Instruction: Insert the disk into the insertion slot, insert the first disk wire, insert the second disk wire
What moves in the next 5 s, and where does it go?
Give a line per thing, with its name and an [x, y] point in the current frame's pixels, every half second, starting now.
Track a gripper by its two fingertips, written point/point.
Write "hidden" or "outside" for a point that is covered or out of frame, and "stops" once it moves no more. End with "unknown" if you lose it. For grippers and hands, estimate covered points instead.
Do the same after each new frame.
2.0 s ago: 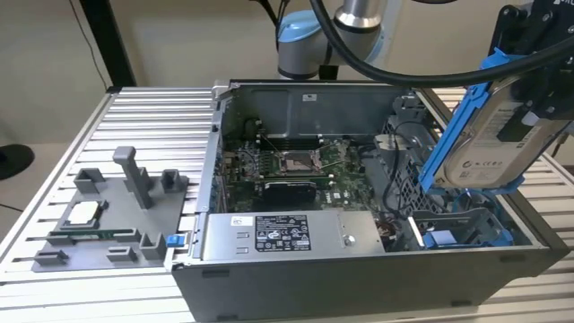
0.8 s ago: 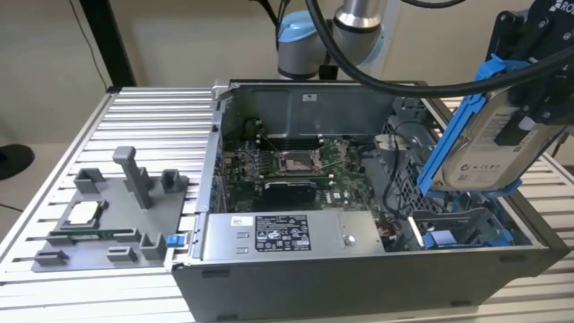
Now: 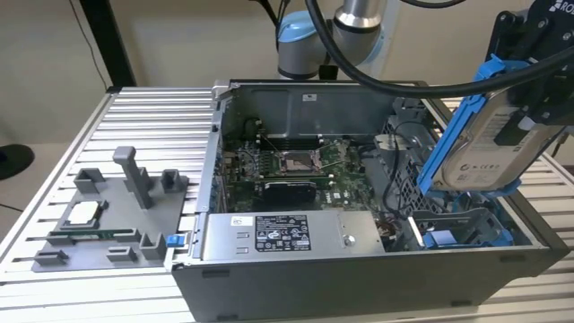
hard disk in blue caddy: [500, 132] [499, 133] [498, 134] [497, 135] [496, 137] [496, 137] [495, 138] [494, 139] stops
gripper: [495, 134]/[495, 134] [494, 135]/[494, 135] [493, 137]/[493, 137] [492, 139]/[492, 139] [492, 139]/[492, 139] [492, 139]/[492, 139] [491, 141]/[491, 141] stops

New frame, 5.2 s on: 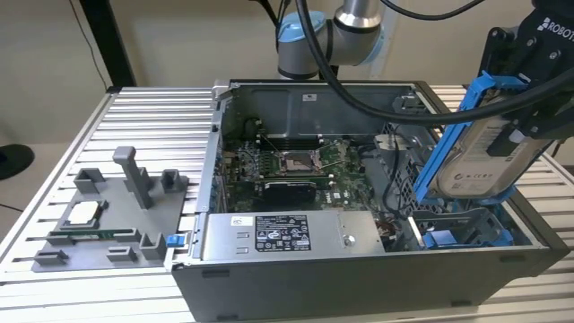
hard disk in blue caddy: [491, 143] [491, 146] [490, 151] [490, 153] [491, 155] [491, 155] [490, 159] [489, 165] [488, 170] [486, 175] [483, 181]
gripper: [488, 145]/[488, 145] [486, 149]/[486, 149] [487, 153]/[487, 153] [488, 156]/[488, 156] [488, 156]/[488, 156] [488, 156]/[488, 156] [491, 158]/[491, 158] [488, 164]/[488, 164] [487, 170]/[487, 170] [486, 175]/[486, 175] [482, 180]/[482, 180]

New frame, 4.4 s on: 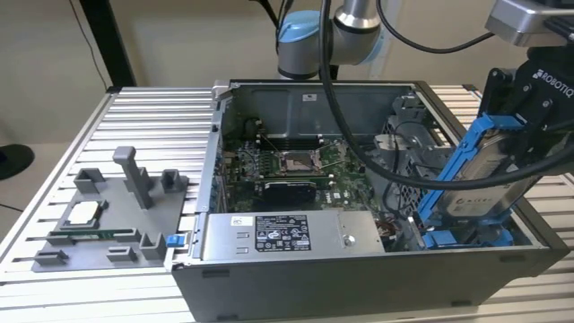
hard disk in blue caddy: [487, 174] [483, 180] [480, 185] [476, 191] [472, 196] [472, 197] [471, 199] [465, 211] [452, 239] [449, 245] [449, 245]
gripper: [487, 174]/[487, 174] [483, 179]/[483, 179] [480, 184]/[480, 184] [476, 188]/[476, 188] [472, 193]/[472, 193] [471, 195]/[471, 195] [471, 195]/[471, 195] [459, 163]/[498, 218] [459, 163]/[498, 218] [462, 158]/[502, 213] [461, 152]/[502, 207]

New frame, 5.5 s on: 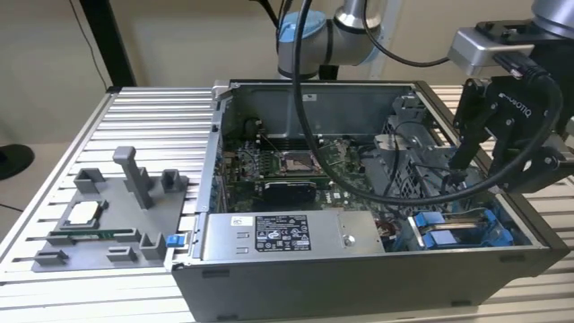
gripper: [453, 150]/[490, 203] [450, 146]/[487, 197] [447, 147]/[486, 198] [444, 148]/[486, 198] [442, 148]/[487, 198] [440, 149]/[485, 199] [439, 147]/[482, 197] stops

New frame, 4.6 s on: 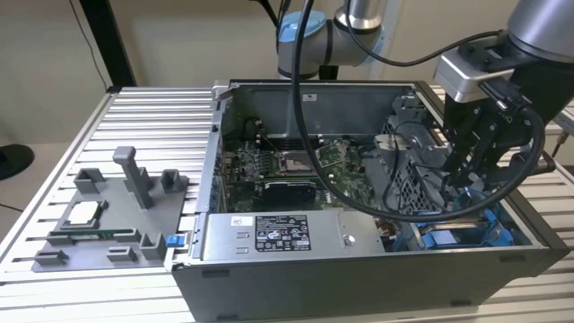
gripper: [440, 145]/[480, 197] [439, 143]/[479, 196] [440, 144]/[479, 197] [441, 146]/[480, 200] [440, 144]/[478, 198] [439, 142]/[477, 197] [452, 174]/[452, 174] [452, 174]/[452, 174] [456, 175]/[456, 175] [463, 177]/[463, 177] [472, 181]/[472, 181]

